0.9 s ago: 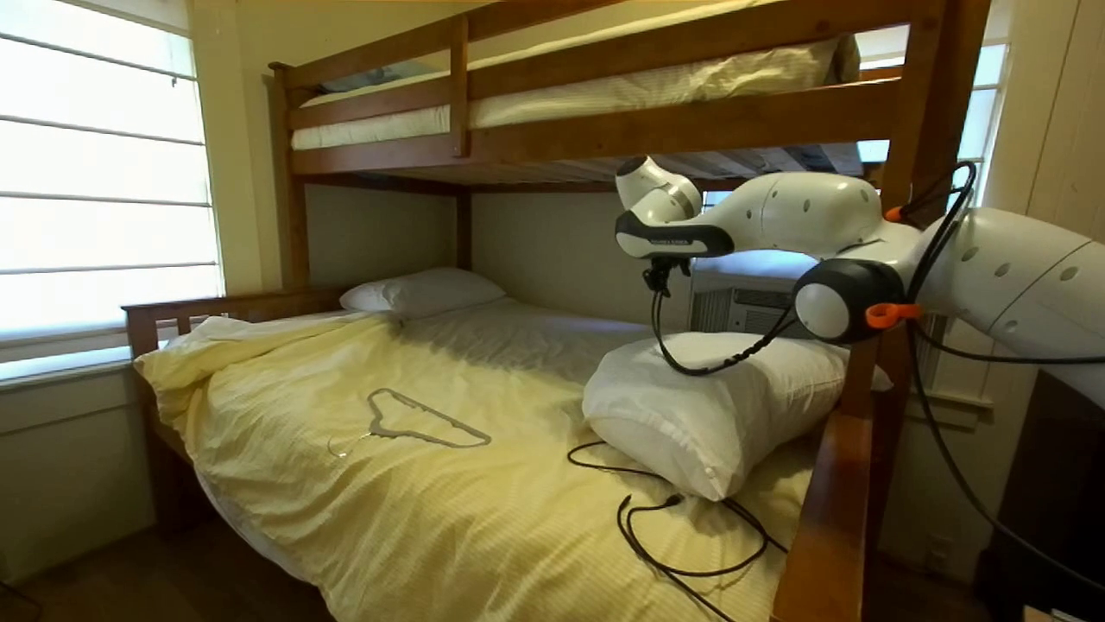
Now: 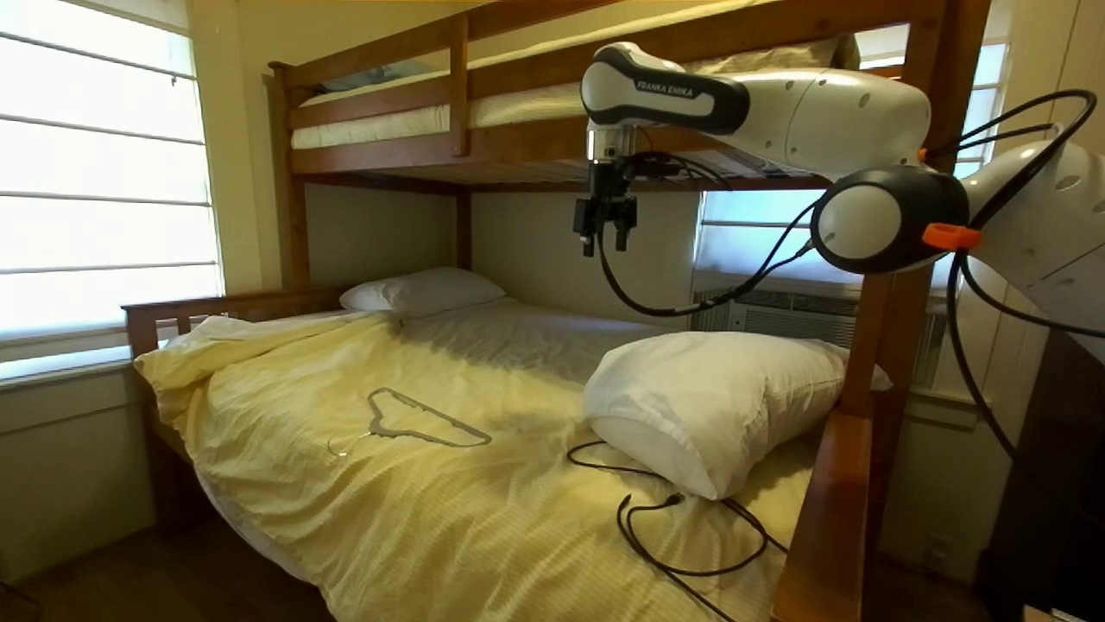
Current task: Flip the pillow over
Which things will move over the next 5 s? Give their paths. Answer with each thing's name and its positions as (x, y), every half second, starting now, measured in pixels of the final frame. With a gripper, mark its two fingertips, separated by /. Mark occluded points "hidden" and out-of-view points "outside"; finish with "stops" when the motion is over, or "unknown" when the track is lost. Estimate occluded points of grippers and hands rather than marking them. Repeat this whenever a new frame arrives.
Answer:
large white pillow: (711, 406) (711, 406) (711, 406) (711, 406) (712, 406) (713, 406) (713, 406) (715, 408) (715, 408) (701, 412) (677, 417)
gripper: (623, 250)/(592, 256) (620, 255)/(590, 262) (575, 324)/(545, 336) (603, 360)/(573, 381) (628, 364)/(600, 389) (637, 370)/(611, 399) (650, 416)/(634, 443) (644, 430)/(640, 438) (634, 431)/(634, 431) (584, 395)/(584, 395) (542, 386)/(542, 386)

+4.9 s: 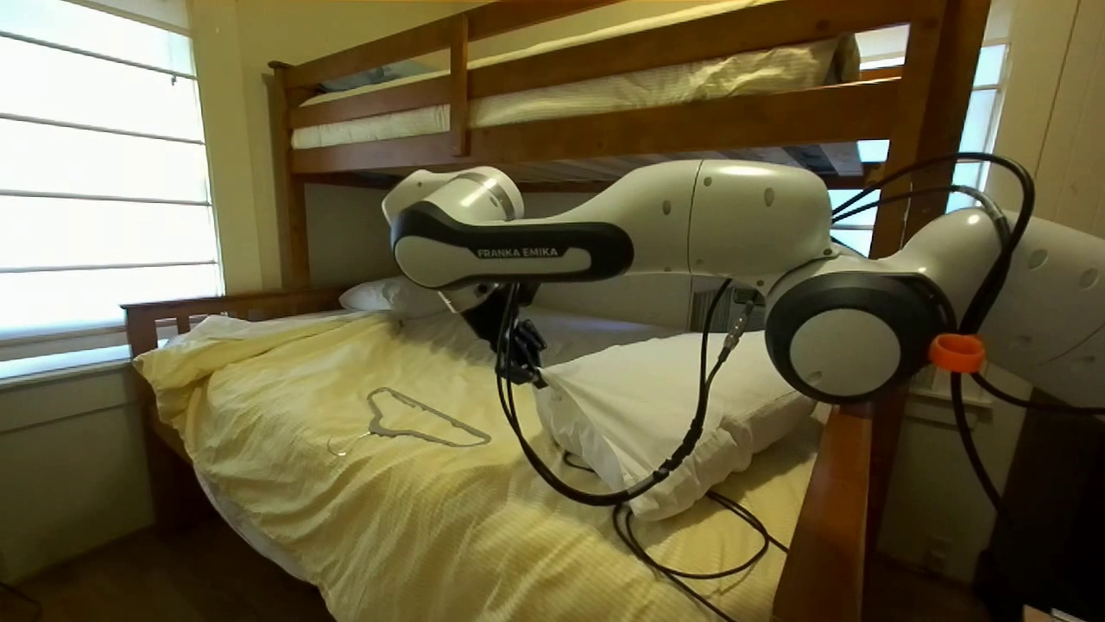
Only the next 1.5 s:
gripper: (546, 385)/(546, 385) (520, 389)/(520, 389) (503, 391)/(503, 391) (492, 309)/(497, 321)

